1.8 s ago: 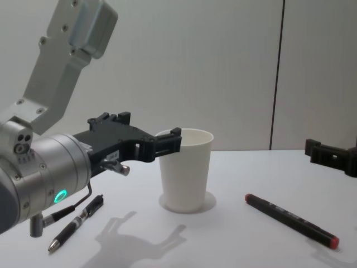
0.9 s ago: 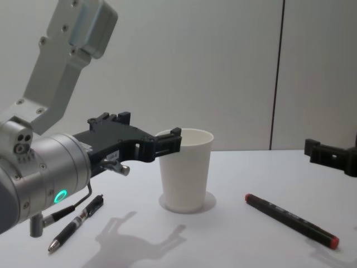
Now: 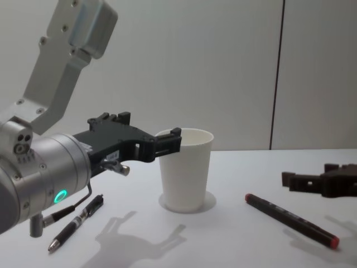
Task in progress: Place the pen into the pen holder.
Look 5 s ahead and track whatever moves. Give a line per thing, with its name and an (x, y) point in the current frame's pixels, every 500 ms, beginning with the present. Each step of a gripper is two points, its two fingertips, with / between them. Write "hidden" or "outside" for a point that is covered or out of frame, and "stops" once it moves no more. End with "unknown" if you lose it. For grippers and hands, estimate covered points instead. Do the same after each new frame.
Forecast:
black marker with red ends: (291, 221) (291, 221) (291, 221) (289, 222) (287, 223) (288, 210) (288, 165) (279, 127) (258, 96) (235, 81) (216, 75)
right gripper: (285, 179)/(327, 169) (271, 197)/(306, 192) (257, 209)/(285, 204) (258, 214)/(278, 208) (263, 216)/(276, 209) (267, 201)/(276, 195) (267, 154)/(277, 148) (259, 114)/(271, 107) (241, 84)/(255, 76) (220, 67)/(234, 60) (203, 60)/(216, 53)

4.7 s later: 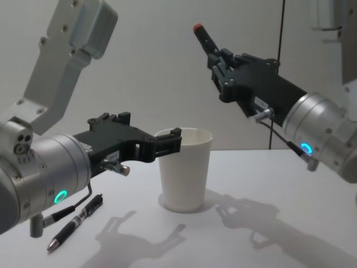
black marker with red ends: (225, 74) (209, 75) (192, 78) (179, 99) (178, 151) (180, 153) stops
left gripper: (126, 116)/(177, 133) (126, 116)/(177, 133) (126, 116)/(177, 133) (126, 116)/(177, 133) (126, 116)/(177, 133) (126, 116)/(177, 133) (126, 116)/(177, 133) (126, 116)/(177, 133) (126, 116)/(177, 133) (125, 118)/(176, 134) (113, 132)/(165, 148)
right gripper: (211, 60)/(225, 53) (196, 60)/(210, 54) (181, 63)/(194, 58) (167, 67)/(180, 62) (153, 67)/(178, 61) (146, 61)/(185, 51) (166, 53)/(211, 43) (211, 51)/(262, 42) (272, 68)/(329, 62) (301, 80)/(356, 76) (310, 84)/(356, 81)

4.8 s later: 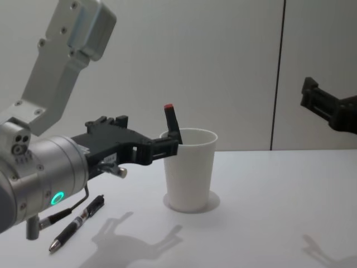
black ballpoint pen: (77, 223) (76, 223) (75, 223) (75, 223) (73, 223) (70, 224) (69, 223) (67, 203) (65, 155) (63, 107) (80, 68)
left gripper: (123, 120)/(175, 137) (97, 149)/(149, 164) (70, 179)/(121, 192) (49, 204)/(97, 215) (47, 216)/(80, 226) (53, 223)/(68, 230) (56, 224)/(66, 229) (55, 204)/(65, 209) (53, 157)/(64, 161) (50, 109)/(62, 112) (66, 70)/(79, 73)

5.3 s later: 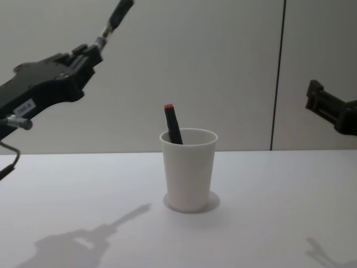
black ballpoint pen: (98, 47) (134, 37) (160, 41) (176, 45) (180, 47) stops
left gripper: (84, 49)/(97, 54) (123, 35)/(136, 44) (149, 38)/(160, 48) (165, 41)/(175, 52) (168, 43)/(178, 55) stops
right gripper: (314, 86)/(356, 83) (314, 86)/(356, 83) (314, 86)/(356, 83) (312, 86)/(356, 83) (290, 78)/(349, 75) (256, 65)/(312, 63) (242, 40)/(287, 38) (227, 15)/(263, 14) (228, 0)/(256, 0) (245, 0)/(268, 0) (245, 0)/(267, 0)

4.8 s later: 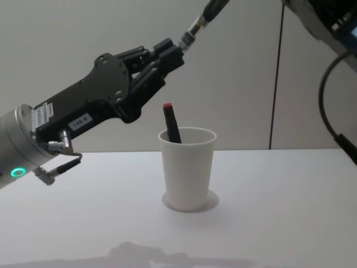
black ballpoint pen: (181, 47) (181, 47) (181, 47) (182, 47) (183, 46) (185, 45) (186, 43) (191, 37) (203, 39) (216, 41) (229, 45)
left gripper: (169, 44)/(180, 55) (169, 44)/(180, 55) (169, 44)/(180, 55) (169, 44)/(180, 55) (169, 43)/(180, 55) (169, 43)/(180, 56) (169, 42)/(182, 57) (168, 37)/(190, 62) (167, 37)/(191, 64) (166, 36)/(192, 67) (165, 35)/(192, 69)
right gripper: (248, 0)/(271, 0) (240, 0)/(262, 0) (231, 0)/(253, 0) (224, 0)/(244, 0) (221, 0)/(238, 0) (219, 0)/(231, 0) (216, 0)/(226, 0) (217, 0)/(227, 0) (222, 2)/(233, 0) (227, 4)/(239, 0) (233, 8)/(247, 2)

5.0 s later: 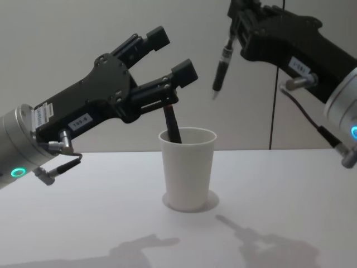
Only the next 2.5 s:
black ballpoint pen: (229, 45) (234, 54) (224, 66) (209, 112) (192, 160) (192, 160)
right gripper: (233, 8)/(247, 2) (233, 26)/(247, 20) (223, 41)/(236, 36) (204, 56)/(220, 51) (186, 60)/(222, 53) (179, 60)/(226, 51)

